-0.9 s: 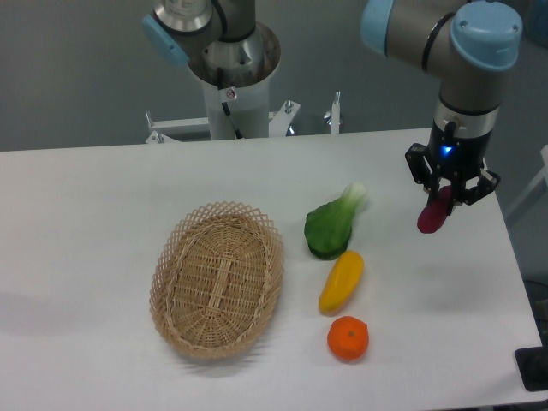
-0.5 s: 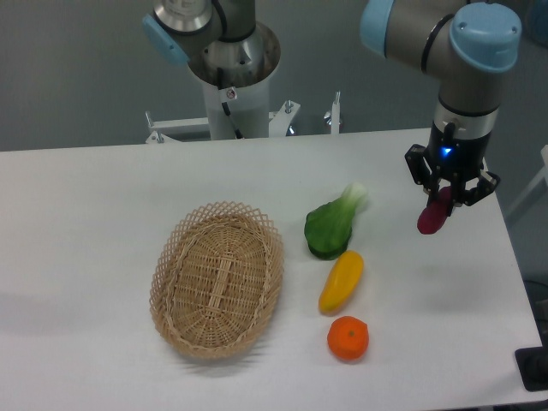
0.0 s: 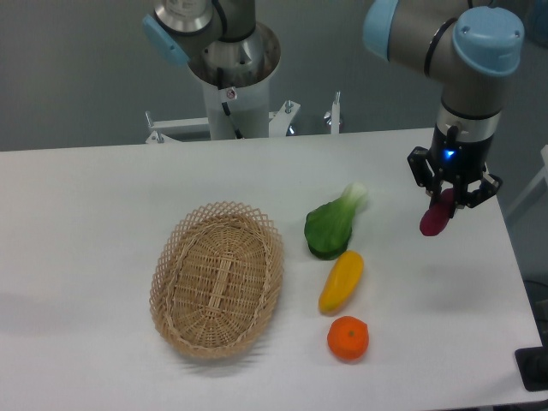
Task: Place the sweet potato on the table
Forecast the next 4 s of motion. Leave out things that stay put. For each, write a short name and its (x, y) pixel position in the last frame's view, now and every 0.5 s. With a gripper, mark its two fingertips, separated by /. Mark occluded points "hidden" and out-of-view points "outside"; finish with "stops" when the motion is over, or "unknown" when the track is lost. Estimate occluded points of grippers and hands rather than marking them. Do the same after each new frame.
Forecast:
purple sweet potato: (438, 212) (439, 227) (432, 267) (415, 288) (404, 293) stops
gripper: (451, 214)/(433, 206) (452, 227)/(434, 220) (445, 274)/(428, 267) (427, 294)/(411, 288) (413, 291)/(397, 285) (418, 293)/(391, 281) (444, 292)/(396, 277) (470, 275)/(415, 261) (511, 194)/(458, 170)

